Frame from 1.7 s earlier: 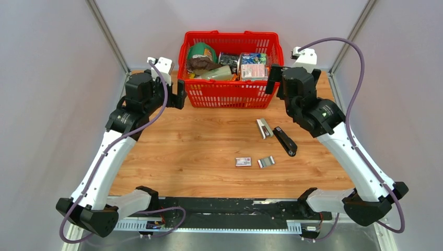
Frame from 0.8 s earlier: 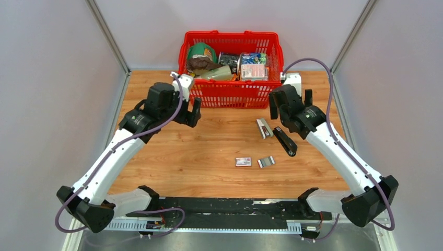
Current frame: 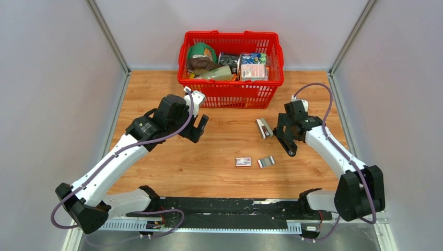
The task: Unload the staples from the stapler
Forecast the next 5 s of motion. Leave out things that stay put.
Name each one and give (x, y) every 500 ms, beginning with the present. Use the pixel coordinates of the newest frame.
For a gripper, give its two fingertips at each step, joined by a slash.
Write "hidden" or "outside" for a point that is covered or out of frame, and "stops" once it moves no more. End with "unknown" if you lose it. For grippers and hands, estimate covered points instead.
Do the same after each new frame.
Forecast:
black stapler: (285, 141) (285, 142) (284, 143) (283, 144) (280, 142) (262, 133) (232, 137) (214, 140) (205, 143) stops
robot's left gripper: (185, 121)/(202, 132) (186, 122)/(203, 132) (186, 122)/(203, 133) (186, 122)/(203, 133) (186, 122)/(202, 132) (180, 118)/(198, 128) (178, 123)/(195, 135) (176, 126)/(193, 138) (177, 129)/(193, 142) (177, 130)/(192, 144) (183, 126)/(198, 140)
robot's right gripper: (282, 135)/(302, 137) (277, 139)/(295, 141) (279, 139)/(291, 141) (280, 143)/(285, 144) (282, 141)/(287, 142) (259, 129)/(264, 128) (230, 136)/(233, 131) (210, 139)/(210, 135) (202, 141)/(202, 134) (206, 128)/(208, 116) (241, 117)/(254, 109)

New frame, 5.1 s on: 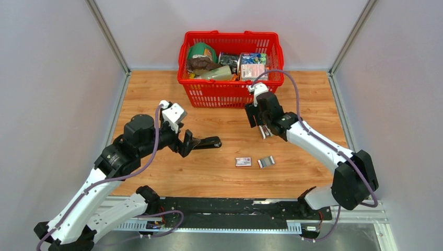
grey and white stapler: (264, 128) (264, 128) (263, 128) (262, 129) (249, 137) (241, 160) (233, 176) (221, 179) (215, 179) stops
robot's left gripper: (185, 125)/(199, 139) (187, 127)/(202, 141) (188, 128)/(202, 142) (188, 128)/(202, 142) (189, 129)/(203, 144) (194, 137)/(205, 151) (208, 152)/(214, 161) (214, 165)/(220, 171) (216, 169)/(220, 174) stops
robot's right gripper: (252, 118)/(266, 112) (258, 129)/(269, 126) (258, 132)/(263, 131) (261, 132)/(261, 132) (248, 136)/(248, 136) (246, 165)/(246, 164) (244, 184)/(244, 183) (230, 182)/(230, 182) (224, 180)/(224, 180) (223, 179)/(223, 179) (224, 180)/(221, 177)

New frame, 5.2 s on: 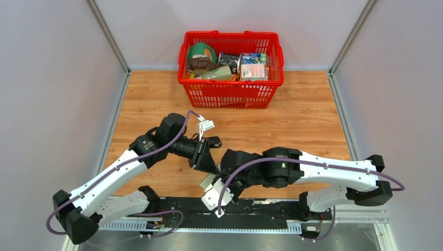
grey and white stapler: (213, 178) (213, 175) (212, 148) (191, 147) (201, 159) (207, 168) (206, 171) (207, 173) (207, 173) (206, 174) (203, 174)
robot's left gripper: (218, 171)/(219, 173) (216, 168)/(218, 170) (213, 140)/(217, 142) (190, 142)/(195, 143) (201, 152)/(204, 155) (209, 161)/(210, 165) stops
robot's right gripper: (224, 181)/(220, 176) (232, 169)/(228, 160) (244, 149)/(249, 134) (249, 145)/(262, 135) (230, 154)/(239, 145) (223, 167)/(227, 156) (217, 170)/(219, 160) (213, 169)/(214, 162) (213, 167)/(213, 166) (214, 170)/(214, 169) (211, 173)/(211, 172)

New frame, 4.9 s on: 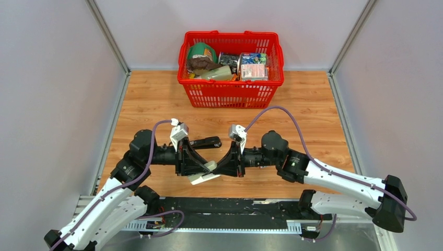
grey and white stapler: (204, 174) (199, 178) (195, 190) (203, 192) (209, 190) (215, 187) (216, 185) (215, 184) stops
robot's left gripper: (209, 163)/(210, 167) (208, 164)/(208, 168) (209, 143)/(209, 143) (210, 141)/(210, 141) (214, 153)/(214, 164) (222, 167)/(219, 180) (225, 174)/(223, 187) (224, 171)/(223, 183) (224, 173)/(224, 181) stops
robot's right gripper: (212, 172)/(212, 171) (208, 176)/(208, 176) (205, 204)/(205, 203) (215, 197)/(215, 197) (227, 195)/(227, 194) (229, 193)/(230, 192) (228, 190)/(229, 189) (228, 188)/(228, 187) (228, 188)/(228, 187) (228, 186)/(228, 185) (227, 184)/(227, 183)

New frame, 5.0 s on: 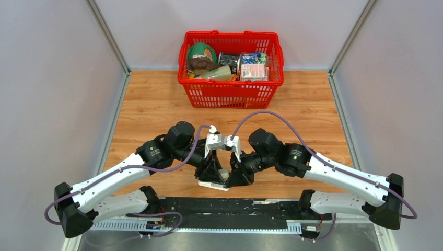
grey and white stapler: (215, 180) (213, 177) (213, 169) (213, 163) (212, 161) (209, 161) (206, 161) (204, 162) (202, 162) (206, 156) (207, 152)
robot's left gripper: (224, 175)/(224, 182) (223, 169)/(223, 176) (221, 160)/(222, 166) (221, 155)/(223, 160) (219, 149)/(223, 153) (218, 145)/(222, 149) (211, 144)/(216, 146) (208, 145)/(213, 147) (206, 147)/(212, 148) (208, 147)/(213, 149) (208, 142)/(213, 144)
robot's right gripper: (227, 184)/(227, 183) (225, 184)/(225, 183) (224, 183)/(224, 182) (231, 168)/(235, 162) (229, 156)/(229, 156) (218, 156)/(218, 156) (210, 168)/(210, 168) (205, 167)/(205, 167) (201, 171)/(201, 171) (208, 166)/(208, 166) (219, 162)/(219, 162)

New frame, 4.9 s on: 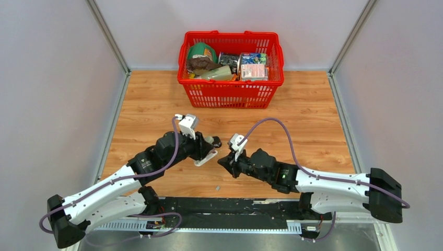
grey and white stapler: (206, 153) (210, 152) (216, 151) (220, 159) (219, 162) (218, 164) (220, 162) (223, 159) (225, 156) (236, 147) (246, 137)
robot's left gripper: (208, 143)/(213, 145) (213, 142)/(218, 144) (221, 143)/(224, 147) (227, 152)/(227, 158) (227, 158)/(227, 164) (225, 158)/(225, 165) (226, 158)/(225, 164) (224, 155)/(222, 162) (230, 150)/(230, 156) (249, 133)/(252, 138) (255, 131)/(259, 134)
robot's right gripper: (218, 161)/(218, 161) (220, 163)/(220, 163) (218, 155)/(218, 155) (224, 162)/(224, 162) (226, 164)/(226, 164) (229, 164)/(229, 164) (226, 163)/(226, 163) (221, 159)/(221, 159) (234, 158)/(234, 156) (242, 154)/(250, 147) (251, 155)/(263, 149)

